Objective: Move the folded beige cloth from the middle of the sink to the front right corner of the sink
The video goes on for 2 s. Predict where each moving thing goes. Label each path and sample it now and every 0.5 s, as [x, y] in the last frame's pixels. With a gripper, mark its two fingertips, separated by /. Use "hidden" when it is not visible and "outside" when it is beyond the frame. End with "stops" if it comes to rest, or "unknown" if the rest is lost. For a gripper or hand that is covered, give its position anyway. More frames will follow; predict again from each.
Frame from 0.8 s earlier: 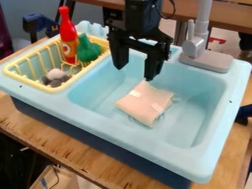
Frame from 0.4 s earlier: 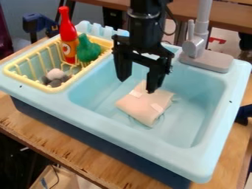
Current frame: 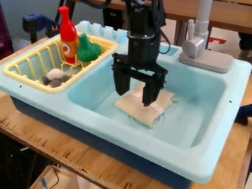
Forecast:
folded beige cloth: [146, 103] [147, 104] [155, 108] [166, 113] [176, 118]
black robot gripper: [121, 95]/[146, 106] [124, 98]/[146, 108] [133, 102]/[152, 109] [143, 108]/[164, 114] [152, 113]/[177, 120]

